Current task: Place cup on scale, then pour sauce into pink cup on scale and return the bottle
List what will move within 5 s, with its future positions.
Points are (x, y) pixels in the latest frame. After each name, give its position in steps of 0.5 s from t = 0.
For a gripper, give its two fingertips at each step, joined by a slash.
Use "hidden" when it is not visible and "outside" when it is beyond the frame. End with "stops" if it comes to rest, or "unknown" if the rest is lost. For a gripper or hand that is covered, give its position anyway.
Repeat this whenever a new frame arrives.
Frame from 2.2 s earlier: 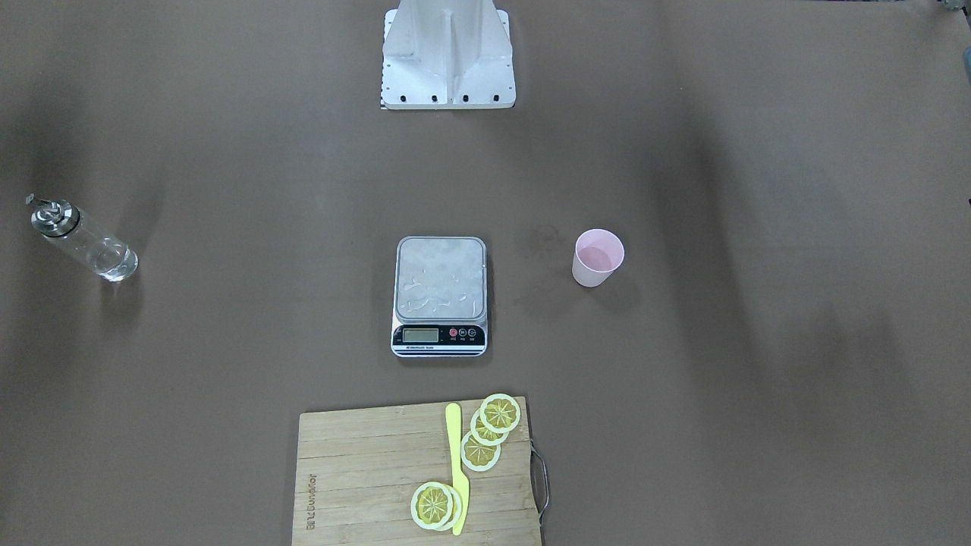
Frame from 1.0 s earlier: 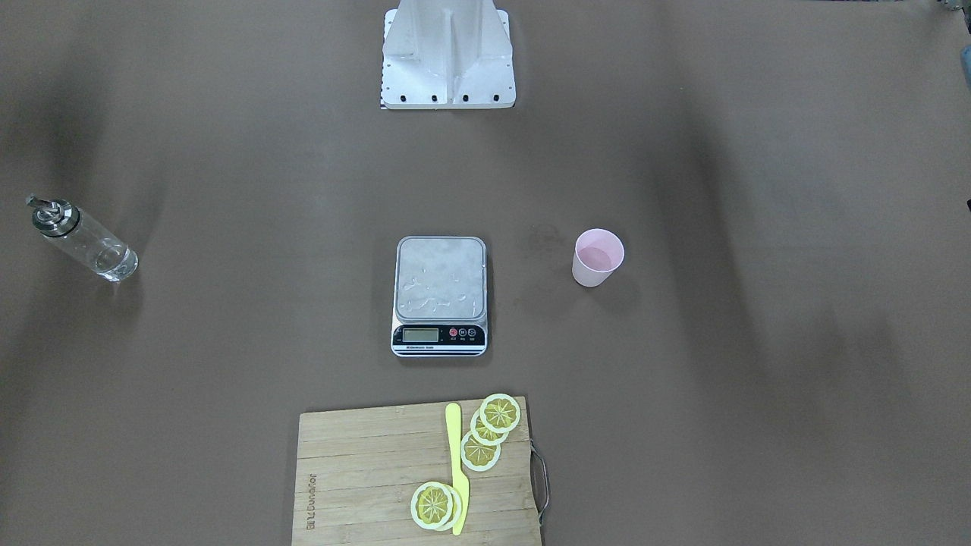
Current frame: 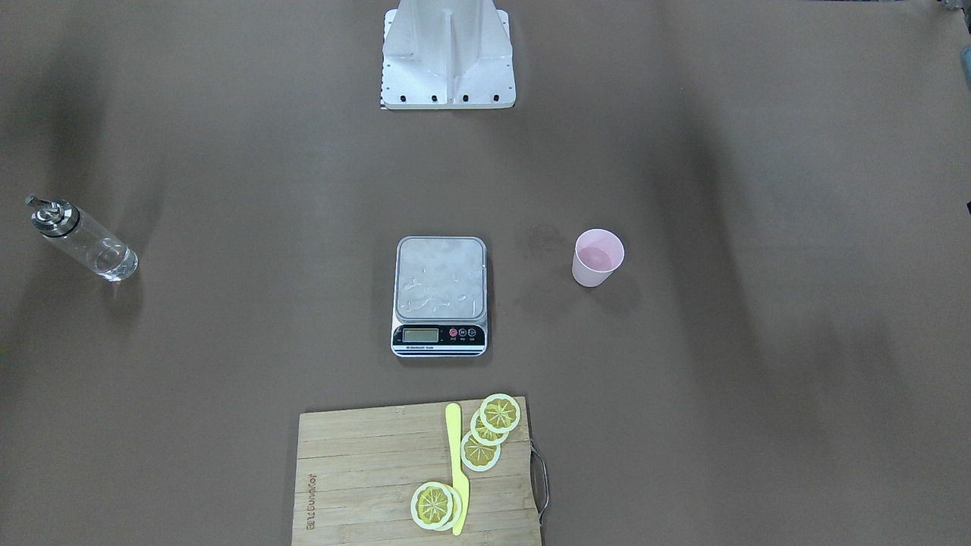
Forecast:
pink plastic cup: (598, 258) (598, 258) (598, 258) (598, 258) (598, 258) (598, 258) (587, 257) (561, 254) (523, 257) (479, 263) (463, 262)
robot's left gripper: outside (938, 234)/(885, 229) (777, 231)/(729, 228) (666, 229)/(618, 228) (652, 230)/(607, 230) (648, 241)/(605, 241) (629, 246)/(614, 246) (597, 244)/(595, 244) (533, 244)/(531, 244) (484, 251)/(483, 251) (474, 248)/(473, 248)

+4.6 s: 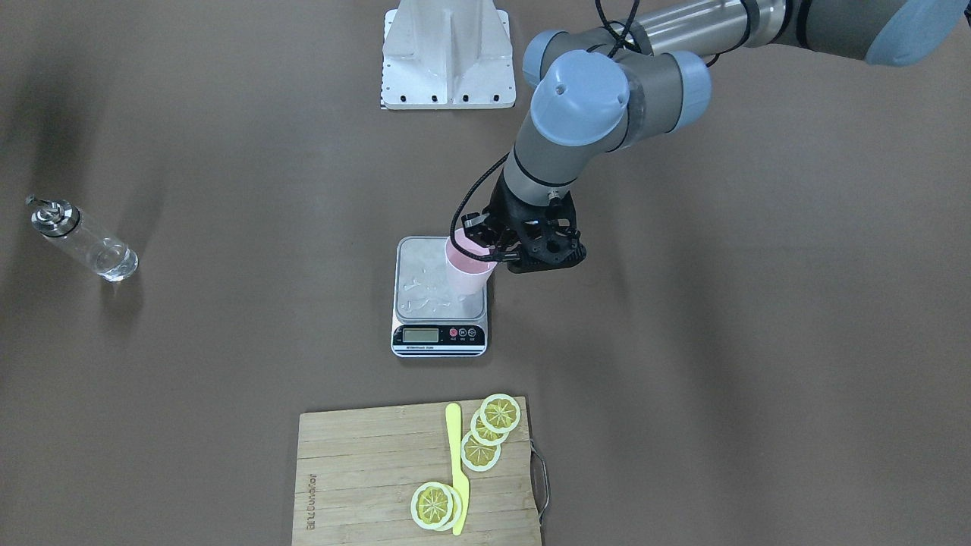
pink plastic cup: (469, 264) (461, 262) (454, 260) (447, 258) stops
robot's left gripper: (480, 250)/(478, 250) (473, 247)/(471, 247) (487, 244)/(454, 246) (535, 235)/(478, 237) (556, 234)/(500, 238) (580, 233)/(525, 238) (596, 236)/(541, 242) (603, 238)/(548, 245) stops
robot's right gripper: outside outside outside outside outside (10, 194)/outside (65, 201)/(18, 241) (91, 208)/(44, 247) (103, 212)/(56, 250) (107, 220)/(58, 258) (119, 228)/(71, 266)

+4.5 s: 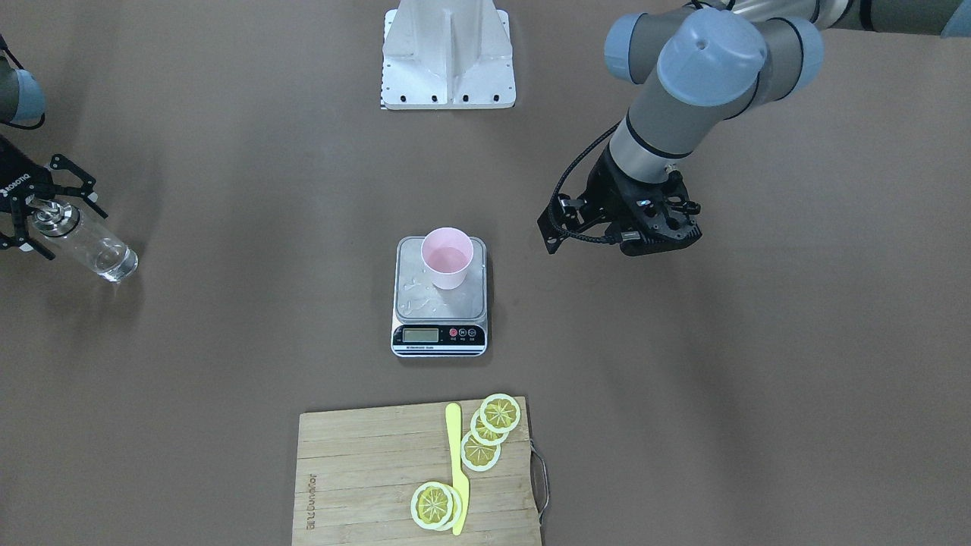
clear glass bottle with metal spout: (85, 240) (83, 242) (82, 244) (81, 246) (121, 253) (165, 261) (232, 261) (310, 250) (321, 244) (332, 238) (338, 233)
robot's left gripper: (607, 239)/(552, 247) (610, 240)/(554, 248) (613, 241)/(557, 250) (613, 241)/(558, 250) (619, 242)/(563, 251) (646, 250)/(590, 261) (723, 266)/(667, 275) (816, 274)/(756, 280) (891, 270)/(828, 270) (905, 267)/(841, 266) (907, 266)/(843, 266)
robot's right gripper: (106, 219)/(58, 258) (119, 227)/(71, 266) (118, 240)/(72, 277) (117, 247)/(84, 275) (134, 253)/(101, 282) (183, 269)/(145, 297) (282, 266)/(244, 288) (351, 245)/(316, 260) (343, 233)/(313, 245) (346, 240)/(321, 251) (337, 240)/(315, 250)

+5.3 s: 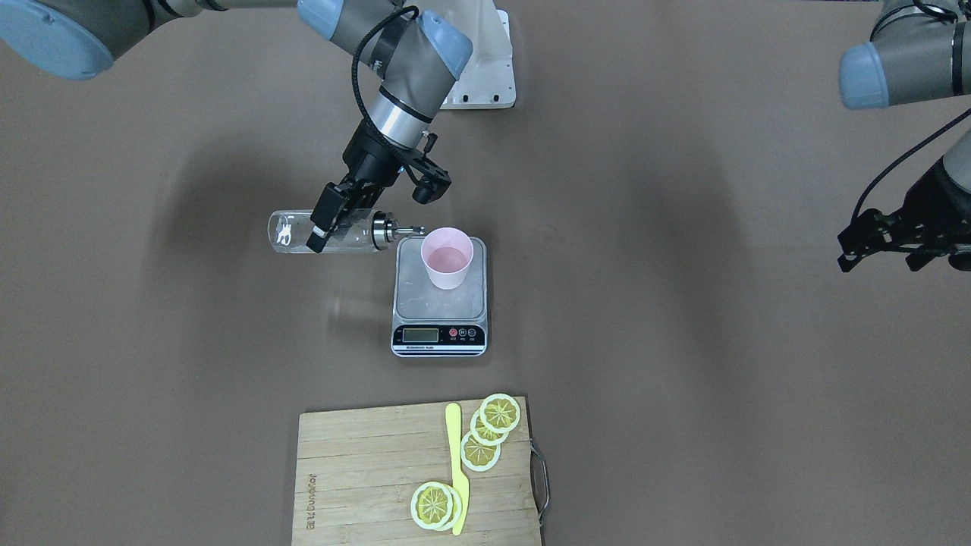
clear glass bottle with metal spout: (337, 231) (338, 235) (337, 235) (335, 231) (333, 228) (313, 220) (276, 210) (206, 215) (119, 231) (82, 237) (45, 243)
robot's right gripper: (335, 239)/(316, 248) (336, 242)/(325, 253) (328, 243)/(326, 257) (322, 238)/(327, 256) (325, 238)/(330, 255) (298, 221)/(290, 233) (292, 212)/(265, 225) (233, 224)/(192, 243) (147, 240)/(100, 263) (91, 252)/(45, 276) (66, 253)/(24, 279)

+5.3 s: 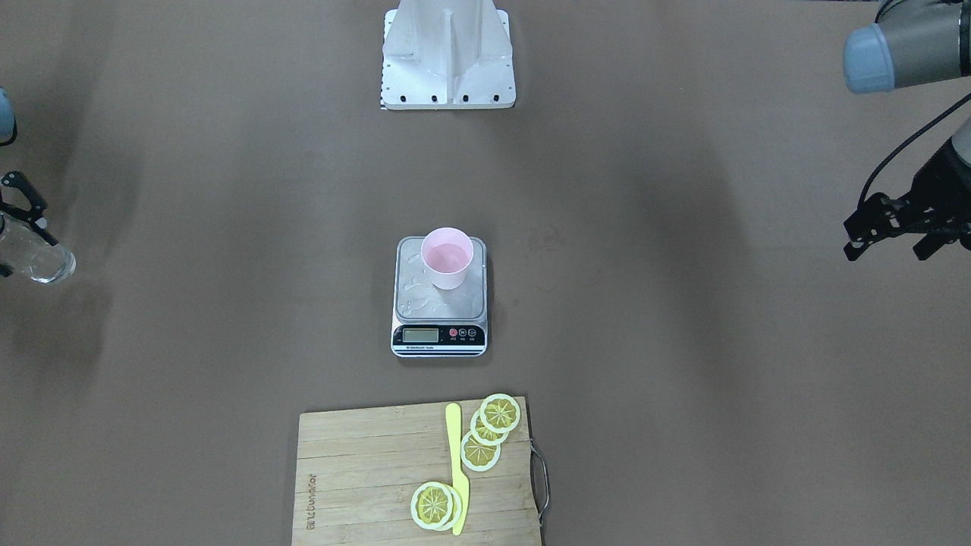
robot's left gripper: (914, 255)/(849, 255) (915, 255)/(850, 255) (916, 254)/(851, 253) (916, 249)/(850, 249) (916, 249)/(850, 248) (916, 248)/(850, 248) (916, 248)/(850, 248) (918, 247)/(853, 248) (929, 255)/(864, 256) outside/(909, 261) outside
robot's right gripper: (56, 248)/(16, 275) (49, 253)/(11, 281) (48, 250)/(11, 277) (50, 247)/(14, 275) (47, 232)/outside (19, 202)/outside outside outside outside outside outside

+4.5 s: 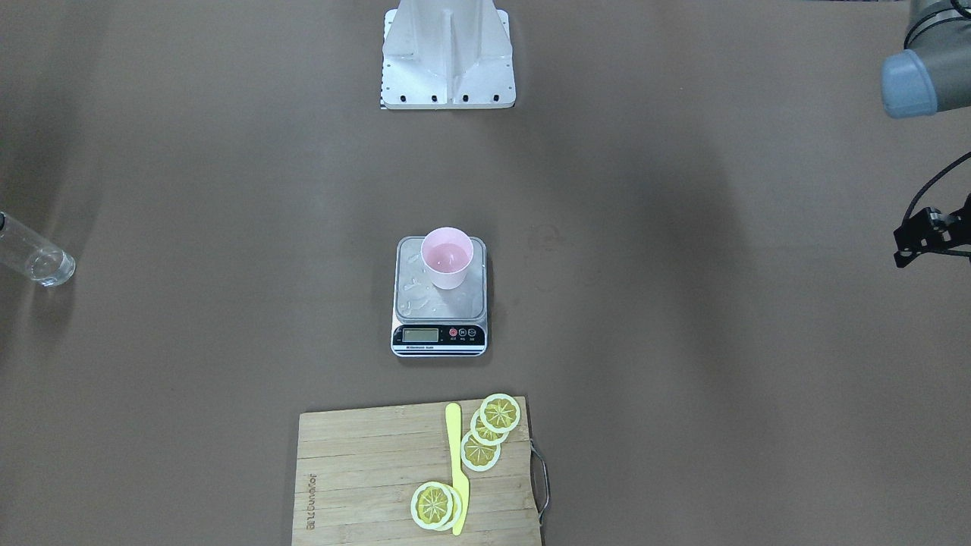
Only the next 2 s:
robot's left gripper: outside/(907, 261) outside outside outside outside

